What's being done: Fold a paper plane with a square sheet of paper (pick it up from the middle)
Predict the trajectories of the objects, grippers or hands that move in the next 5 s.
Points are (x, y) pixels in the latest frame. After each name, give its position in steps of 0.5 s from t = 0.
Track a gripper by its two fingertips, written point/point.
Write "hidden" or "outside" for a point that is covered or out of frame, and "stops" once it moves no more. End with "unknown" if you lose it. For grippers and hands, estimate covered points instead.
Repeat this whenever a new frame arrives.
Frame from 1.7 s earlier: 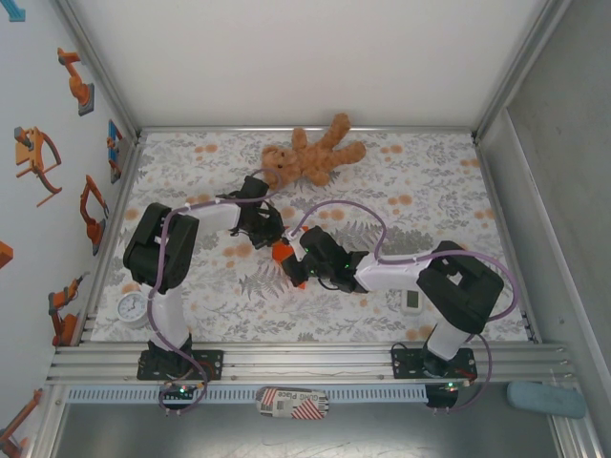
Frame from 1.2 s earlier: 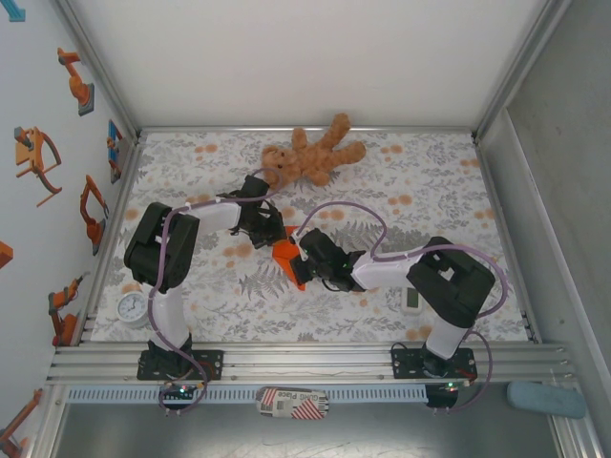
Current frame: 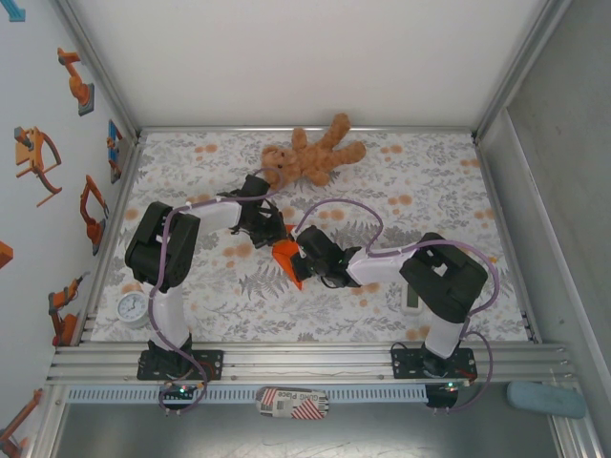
robot's left gripper: (286, 241)/(287, 240) (282, 235)/(284, 234) (283, 238)/(283, 237) (283, 238)/(283, 238) (283, 238)/(284, 238) (277, 232)/(281, 230) (272, 247)/(276, 244) (284, 250)/(286, 249) (284, 258)/(286, 257) (284, 260)/(286, 259) (282, 250)/(285, 248)

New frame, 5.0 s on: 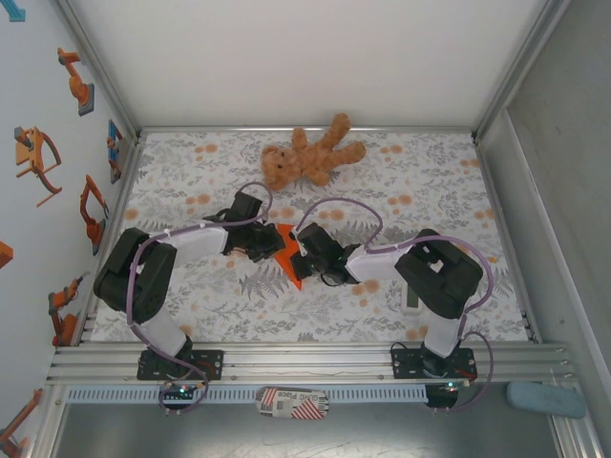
robot's left gripper: (282, 249)/(285, 248) (283, 239)/(285, 238) (284, 240)/(285, 240) (284, 240)/(286, 239) (284, 240)/(286, 240) (282, 240)/(284, 239) (281, 242)/(285, 241) (289, 255)/(292, 253) (286, 258)/(288, 257) (284, 260)/(286, 259) (283, 262)/(285, 261)

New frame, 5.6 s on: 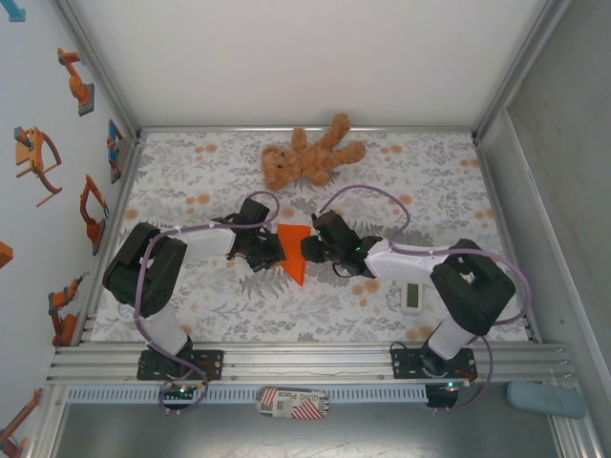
robot's right gripper: (305, 245)/(316, 244) (295, 264)/(295, 264) (286, 267)/(287, 267) (290, 274)/(290, 274) (291, 275)/(291, 275) (292, 277)/(292, 276) (301, 285)/(301, 285) (299, 274)/(299, 274) (285, 276)/(285, 276) (288, 280)/(288, 280) (303, 292)/(303, 292)

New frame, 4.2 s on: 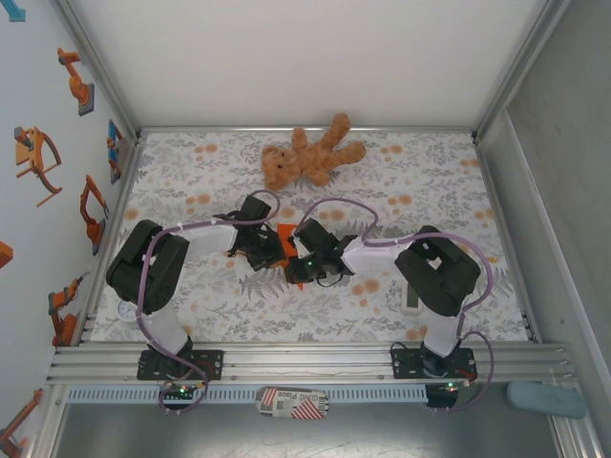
robot's left gripper: (282, 262)/(284, 262) (282, 262)/(284, 262) (283, 262)/(284, 261) (283, 262)/(284, 261) (285, 258)/(287, 257) (290, 259)/(291, 259) (291, 266)/(292, 265) (288, 263)/(288, 263) (274, 253)/(274, 253) (259, 241)/(260, 241) (244, 244)/(252, 238)
robot's right gripper: (286, 278)/(287, 278) (294, 286)/(294, 286) (294, 278)/(295, 278) (290, 276)/(290, 275) (292, 278)/(292, 278) (291, 278)/(292, 278) (291, 278)/(292, 278) (292, 279)/(293, 279) (292, 278)/(292, 278) (295, 281)/(295, 281) (291, 262)/(291, 262)

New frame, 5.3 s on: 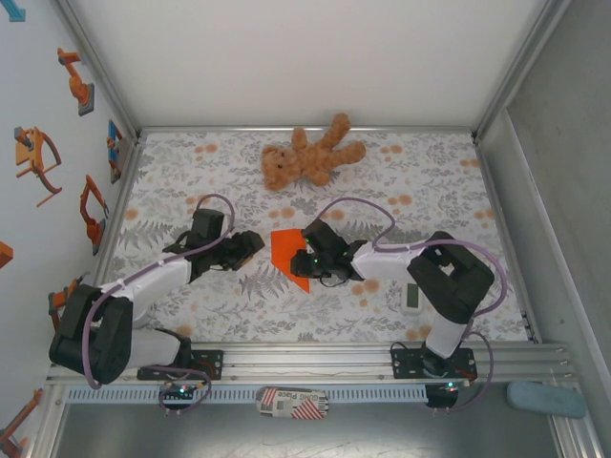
orange paper sheet: (290, 256) (289, 254) (289, 254) (289, 254) (290, 253) (287, 249) (277, 243) stops
robot's left gripper: (252, 254)/(263, 245) (266, 261)/(276, 253) (271, 263)/(277, 258) (275, 259)/(279, 254) (279, 258)/(283, 254) (281, 256)/(281, 256) (269, 245)/(269, 245) stops
robot's right gripper: (292, 267)/(295, 268) (293, 266)/(296, 266) (293, 265)/(296, 266) (293, 265)/(296, 266) (293, 265)/(296, 266) (296, 258)/(303, 259) (300, 247)/(316, 243) (284, 262)/(292, 256) stops

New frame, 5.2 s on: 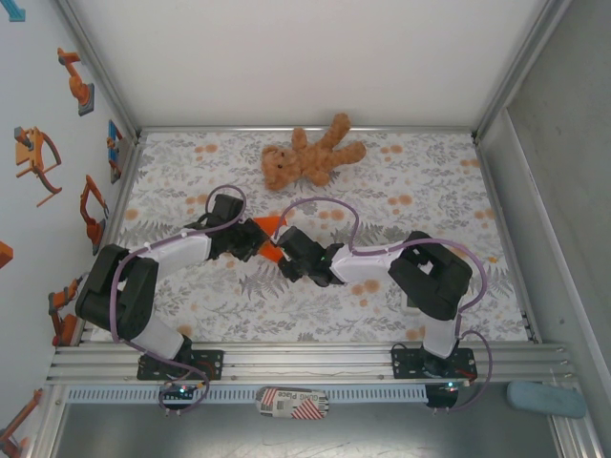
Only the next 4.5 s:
robot's left gripper: (265, 243)/(267, 240) (266, 239)/(267, 239) (266, 238)/(267, 237) (245, 236)/(252, 227) (238, 250)/(245, 240) (260, 253)/(267, 245) (270, 254)/(278, 246) stops

